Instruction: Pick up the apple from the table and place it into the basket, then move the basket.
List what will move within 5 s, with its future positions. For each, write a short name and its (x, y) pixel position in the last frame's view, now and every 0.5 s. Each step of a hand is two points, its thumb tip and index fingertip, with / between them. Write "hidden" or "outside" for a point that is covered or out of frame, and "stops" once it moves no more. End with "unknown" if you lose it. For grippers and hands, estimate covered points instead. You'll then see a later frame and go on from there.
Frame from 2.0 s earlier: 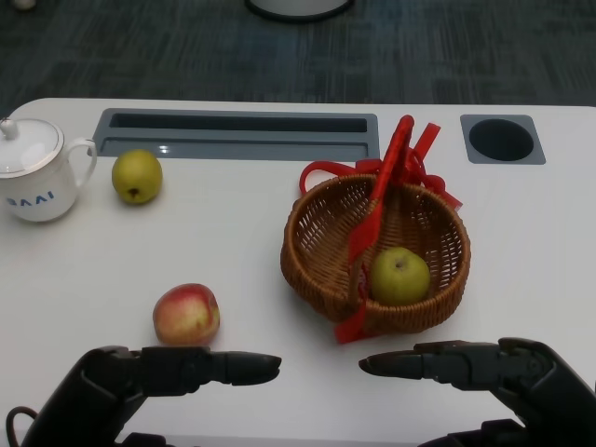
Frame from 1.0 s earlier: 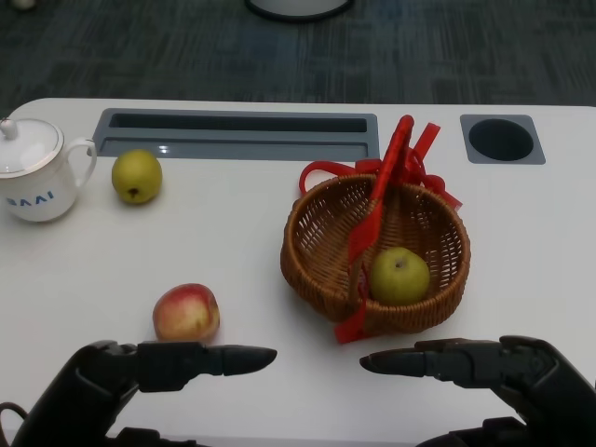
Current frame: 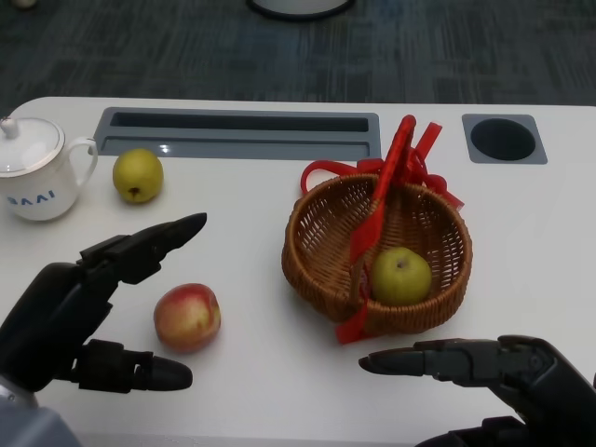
red apple: (186, 318) (186, 318) (186, 318) (185, 313) (192, 302) (190, 289) (187, 286) (216, 279) (243, 251) (267, 208) (319, 178)
left robot hand: (191, 377)/(206, 217) (213, 369)/(227, 234) (211, 371)/(221, 254) (204, 365)/(208, 251) (213, 351)/(209, 243) (212, 330)/(210, 236) (212, 326)/(210, 237) (238, 321)/(234, 229) (263, 295)/(258, 197) (286, 255)/(280, 149) (334, 227)/(340, 121)
right robot hand: (409, 445)/(360, 362) (413, 445)/(361, 366) (417, 445)/(362, 374) (419, 445)/(363, 379) (421, 445)/(364, 381) (425, 445)/(368, 387) (424, 445)/(368, 385) (420, 445)/(367, 383) (418, 445)/(365, 381) stops

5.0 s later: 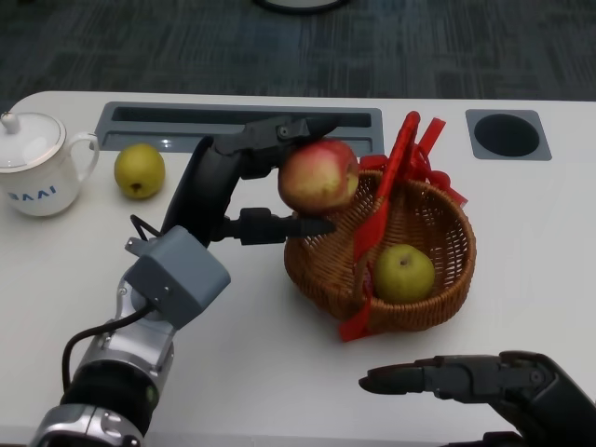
red apple: (319, 178) (341, 196) (341, 227) (341, 258) (343, 264) (342, 263) (343, 264) (343, 264) (343, 264) (344, 268) (345, 270)
left robot hand: (334, 227)/(340, 121) (354, 241)/(366, 142) (353, 242)/(355, 112) (351, 244)/(343, 82) (300, 266)/(308, 139) (244, 323)/(254, 218) (220, 353)/(232, 255) (226, 359)/(239, 263) (230, 363)/(244, 270) stops
right robot hand: (416, 445)/(360, 383) (422, 445)/(363, 387) (424, 445)/(371, 375) (427, 444)/(379, 363) (449, 412)/(410, 327) (456, 407)/(417, 319) (461, 379)/(417, 292) (453, 342)/(402, 263) (448, 314)/(389, 243) (453, 323)/(391, 262) (456, 316)/(396, 269)

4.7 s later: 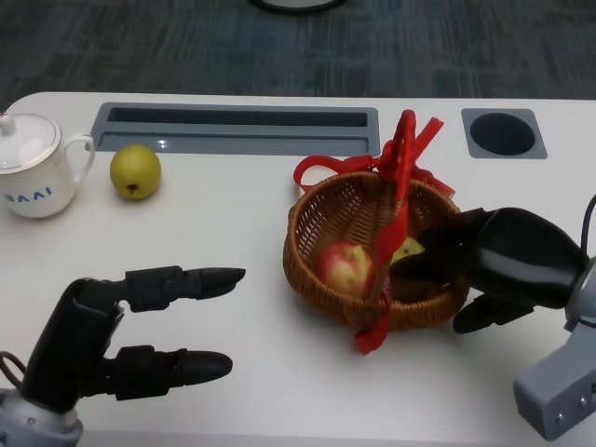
red apple: (345, 269) (345, 270) (345, 271) (348, 270) (354, 269) (358, 266) (360, 262) (362, 258) (421, 199) (456, 164) (464, 154)
wicker basket with red ribbon: (376, 244) (376, 243) (376, 242) (381, 244) (389, 247) (394, 246) (394, 241) (394, 236) (457, 185) (495, 156) (503, 151)
green pear: (405, 266) (404, 264) (402, 262) (405, 263) (412, 266) (416, 266) (419, 263) (422, 260) hidden hidden hidden
left robot hand: (231, 364)/(245, 272) (234, 362)/(247, 270) (238, 359)/(250, 268) (240, 358)/(251, 267) (241, 357)/(252, 267) (242, 356)/(252, 267) (240, 354)/(250, 266) (239, 352)/(248, 264) (235, 358)/(243, 272) (228, 374)/(233, 289) (218, 393)/(223, 310)
right robot hand: (454, 327)/(391, 270) (458, 309)/(399, 269) (461, 292)/(407, 268) (465, 306)/(412, 281) (471, 340)/(413, 305) (472, 356)/(414, 313) (464, 346)/(414, 301) (456, 335)/(414, 288) (488, 279)/(448, 226) (506, 242)/(469, 186) (510, 228)/(473, 172)

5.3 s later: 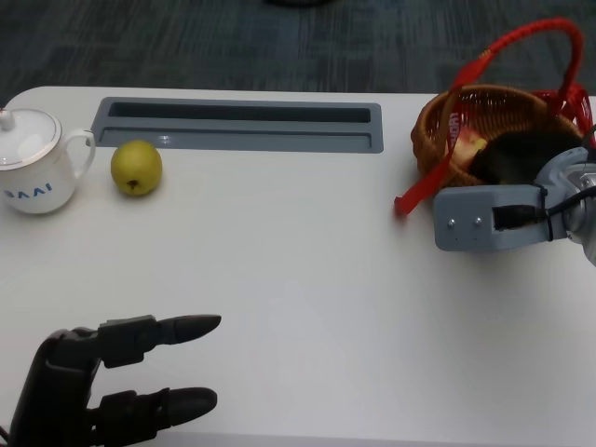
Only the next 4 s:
wicker basket with red ribbon: (500, 150) (492, 156) stops
green pear: hidden (498, 177) hidden (502, 189) stops
left robot hand: (216, 398)/(221, 318) (217, 396)/(222, 319) (223, 400)/(228, 324) (224, 395)/(231, 319) (228, 391)/(234, 316) (227, 380)/(235, 305) (227, 370)/(236, 295) (225, 366)/(236, 287) (223, 361)/(236, 279)
right robot hand: (506, 224)/(468, 169) (493, 209)/(453, 140) (472, 207)/(461, 133) (493, 189)/(476, 115) (517, 174)/(491, 101) (531, 201)/(491, 108) (506, 269)/(455, 159) (441, 319)/(391, 211) (377, 370)/(327, 264)

